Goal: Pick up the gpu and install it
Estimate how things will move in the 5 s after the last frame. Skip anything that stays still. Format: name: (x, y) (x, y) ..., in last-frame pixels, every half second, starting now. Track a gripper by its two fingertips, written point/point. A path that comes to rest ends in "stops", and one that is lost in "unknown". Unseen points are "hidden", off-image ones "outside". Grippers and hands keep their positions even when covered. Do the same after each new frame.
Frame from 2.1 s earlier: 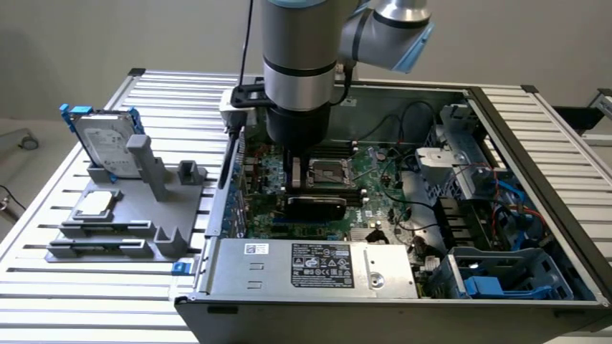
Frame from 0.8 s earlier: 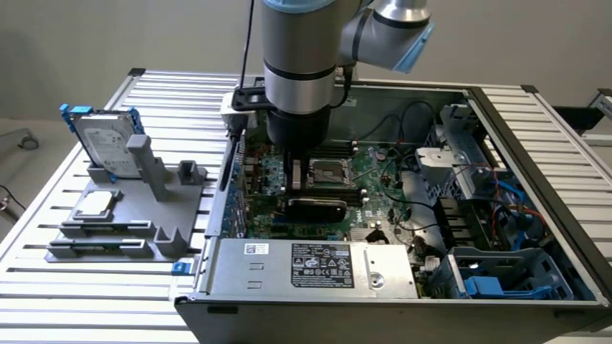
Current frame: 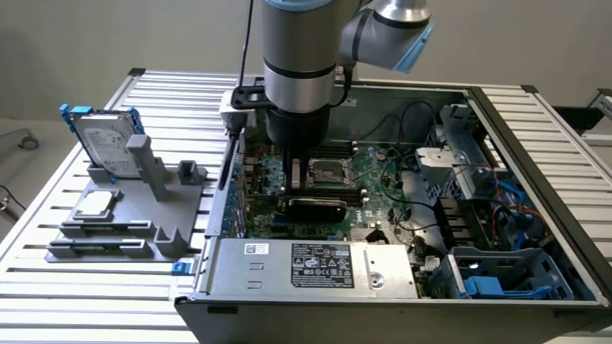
gripper: (294, 191)/(294, 191) (293, 187)/(293, 188) (289, 188)/(289, 188) (285, 190)/(285, 190) (281, 192)/(281, 193) (275, 193)/(275, 193) (269, 193)/(269, 193) (264, 192)/(264, 192) (262, 189)/(262, 189) stops

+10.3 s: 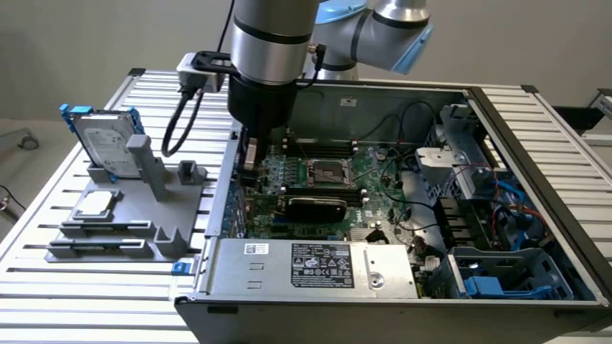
gripper: (249, 183)/(249, 183) (248, 183)/(248, 183) (247, 183)/(247, 184) (247, 184)/(247, 184) (247, 184)/(247, 184) (249, 181)/(249, 181) (253, 180)/(253, 180) (261, 179)/(261, 179) (271, 179)/(271, 179) (282, 179)/(282, 179) (292, 179)/(292, 179)

